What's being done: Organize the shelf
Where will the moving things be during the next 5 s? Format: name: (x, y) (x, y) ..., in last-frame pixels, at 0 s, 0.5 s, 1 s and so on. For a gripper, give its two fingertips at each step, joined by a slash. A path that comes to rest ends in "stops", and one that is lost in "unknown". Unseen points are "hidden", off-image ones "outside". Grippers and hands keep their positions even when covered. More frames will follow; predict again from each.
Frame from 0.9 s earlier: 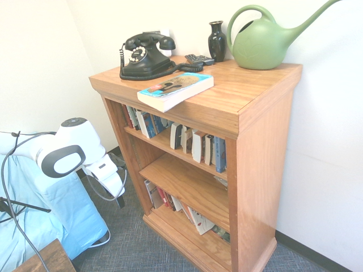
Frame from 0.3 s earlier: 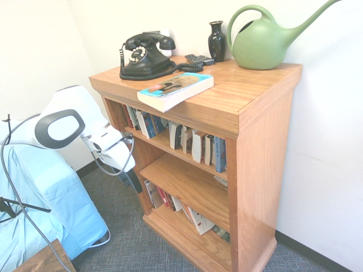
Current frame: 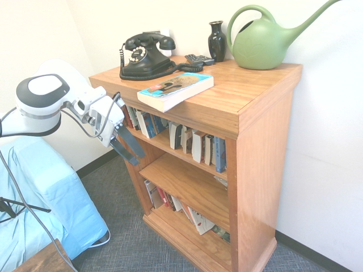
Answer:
blue and gold paperback book: (176, 91) (176, 91) (176, 91) (176, 91) (176, 91) (176, 91) (175, 88) (166, 82) (131, 87) (119, 112) (117, 135)
gripper: (142, 155)/(136, 163) (131, 113)/(135, 135) (142, 96)/(147, 118) (152, 86)/(156, 109) (156, 88)/(159, 111) (159, 95)/(160, 112) (160, 95)/(160, 103) (153, 95)/(154, 99) (118, 106)/(118, 108) (97, 146)/(96, 146) (108, 159)/(106, 159)

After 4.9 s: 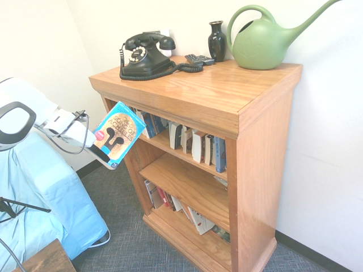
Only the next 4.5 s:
blue and gold paperback book: (115, 135) (124, 137) (136, 140) (143, 137) (147, 132) (151, 129) stops
gripper: (106, 159)/(104, 158) (114, 160)/(112, 159) (130, 162)/(128, 162) (136, 155)/(133, 154) (141, 149)/(138, 149) (146, 144)/(144, 144) (146, 141)/(144, 140) (147, 139)/(145, 139) (149, 140)/(144, 139) (151, 140)/(141, 138)

